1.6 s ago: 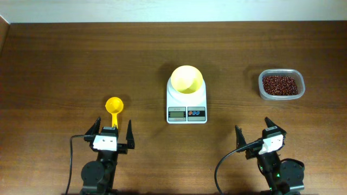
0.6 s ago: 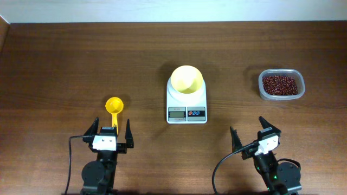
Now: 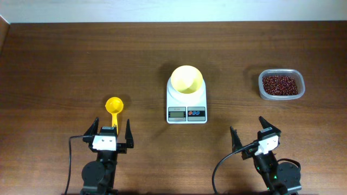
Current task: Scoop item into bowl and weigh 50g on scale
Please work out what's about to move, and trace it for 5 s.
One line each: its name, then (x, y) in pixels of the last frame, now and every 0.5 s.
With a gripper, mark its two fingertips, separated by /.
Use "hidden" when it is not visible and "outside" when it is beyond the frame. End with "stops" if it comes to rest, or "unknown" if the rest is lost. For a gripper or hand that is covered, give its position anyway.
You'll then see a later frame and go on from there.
yellow measuring scoop: (114, 112) (114, 112) (114, 112) (114, 112) (114, 112) (114, 112) (115, 110) (115, 108) (115, 105) (122, 116) (147, 118)
robot's left gripper: (98, 119)/(128, 120) (95, 115)/(126, 117) (85, 108)/(121, 113) (112, 97)/(143, 112) (92, 102)/(122, 95) (84, 120)/(110, 108) (99, 113)/(117, 105) (108, 109)/(112, 107) (104, 98)/(104, 98) (114, 129)/(114, 129) (145, 123)/(145, 123)
robot's right gripper: (232, 127)/(259, 117) (232, 127)/(259, 117) (232, 127)/(259, 117) (232, 127)/(259, 117) (232, 127)/(259, 117) (232, 127)/(259, 117) (232, 127)/(259, 117) (232, 127)/(259, 117) (232, 127)/(259, 117) (217, 143)/(228, 132) (213, 153)/(216, 147)

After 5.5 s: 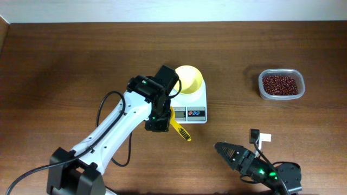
yellow measuring scoop: (172, 119) (173, 116) (174, 116) (176, 116) (177, 116) (178, 115) (177, 115) (177, 115) (178, 115) (188, 113) (224, 119)
robot's left gripper: (165, 125)/(165, 125) (167, 121)/(167, 121) (168, 121)/(168, 121) (171, 123)/(171, 123) (173, 121)/(173, 121) (172, 122)/(172, 121) (172, 121)/(172, 121) (170, 122)/(170, 122) (171, 122)/(171, 122) (159, 137)/(166, 113) (129, 130)/(152, 110)
robot's right gripper: (217, 145)/(218, 144) (200, 134)/(205, 134) (182, 126)/(187, 128) (183, 124)/(185, 126) (184, 124)/(185, 125) (186, 125)/(186, 125) (184, 125)/(184, 125) (183, 123)/(185, 125) (185, 124)/(185, 124) (187, 123)/(187, 123) (224, 134)/(224, 134)

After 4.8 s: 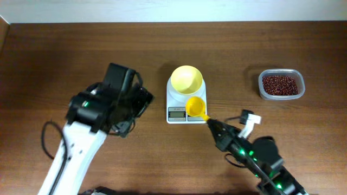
yellow measuring scoop: (199, 110) (262, 134) (272, 132) (296, 123) (306, 122) (297, 114) (292, 109) (292, 108) (292, 108) (279, 105) (271, 117)
robot's left gripper: (131, 123)/(149, 99) (164, 117)/(174, 112) (183, 119)/(183, 119) (186, 114)/(186, 114) (191, 109)/(191, 109) (191, 112)/(191, 112) (192, 112)/(192, 112) (191, 114)/(191, 114) (193, 108)/(193, 108) (138, 95)/(138, 95) (122, 108)/(122, 108)
robot's right gripper: (209, 121)/(209, 121) (273, 151)/(273, 151) (281, 149)/(282, 149) (301, 143)/(301, 143) (309, 141)/(309, 141) (294, 126)/(294, 126) (294, 125)/(294, 125) (294, 124)/(294, 124) (294, 124)/(294, 124) (280, 116)/(280, 116) (271, 125)/(271, 125)

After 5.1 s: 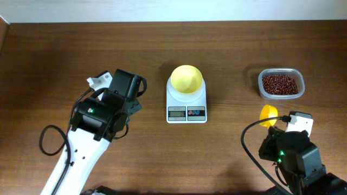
yellow measuring scoop: (269, 119) (262, 123) hidden (272, 76) (287, 72) (288, 77) (285, 86) (284, 86) (282, 87) stops
robot's left gripper: (121, 105)/(121, 105) (105, 119)/(132, 103) stops
robot's right gripper: (271, 129)/(271, 129) (267, 133)/(267, 133) (302, 106)/(303, 106) (281, 81)/(282, 81) (288, 77)/(288, 77) (289, 77)/(289, 77) (282, 83)/(283, 83) (286, 86)/(286, 86) (286, 88)/(286, 88) (283, 89)/(284, 89) (282, 88)/(282, 89)

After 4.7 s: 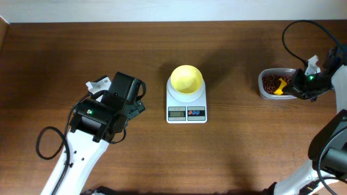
yellow measuring scoop: (281, 87) (278, 87) (276, 87) (278, 87) (279, 87) (281, 88) (280, 88) (282, 89) (287, 88) (289, 87) (289, 83)
robot's right gripper: (283, 91)/(283, 91) (280, 90)/(280, 90) (279, 90)/(279, 90) (283, 93)/(283, 93) (282, 92)/(282, 92) (286, 93)/(286, 93) (283, 94)/(283, 94) (285, 94)/(285, 94) (296, 95)/(296, 95) (297, 94)/(297, 94) (296, 91)/(296, 92)

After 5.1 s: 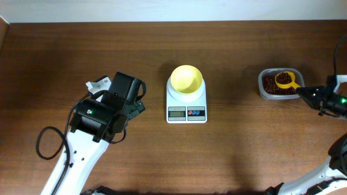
yellow measuring scoop: (288, 82) (274, 72) (227, 72) (214, 74) (203, 74) (201, 71) (192, 73) (192, 71) (193, 69) stops
robot's right gripper: (297, 90)/(297, 90) (283, 80)/(283, 80) (239, 78)/(239, 78) (217, 83)/(217, 83) (216, 81)/(216, 81) (210, 79)/(210, 79) (204, 78)/(204, 78) (205, 77)/(205, 77) stops

